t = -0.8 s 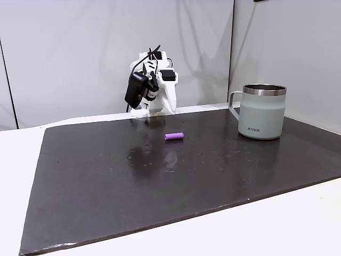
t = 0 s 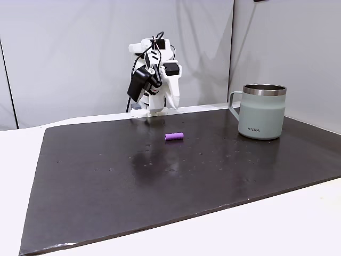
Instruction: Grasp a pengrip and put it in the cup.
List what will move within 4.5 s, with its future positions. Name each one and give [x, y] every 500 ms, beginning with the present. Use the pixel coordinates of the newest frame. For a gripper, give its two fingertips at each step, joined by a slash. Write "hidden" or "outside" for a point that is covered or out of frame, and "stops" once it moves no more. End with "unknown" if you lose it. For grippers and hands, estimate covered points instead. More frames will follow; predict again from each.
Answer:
purple pen grip: [174, 137] [174, 137] [174, 137] [174, 137] [174, 136] [175, 133] [183, 119] [210, 82] [232, 76] [253, 70]
white robot gripper: [176, 109]/[174, 108] [176, 115]/[174, 113] [176, 120]/[173, 119] [175, 129]/[172, 126] [172, 138]/[169, 133] [169, 137]/[169, 133] [177, 122]/[176, 119] [205, 84]/[202, 81] [228, 78]/[224, 76] [251, 71]/[246, 71]

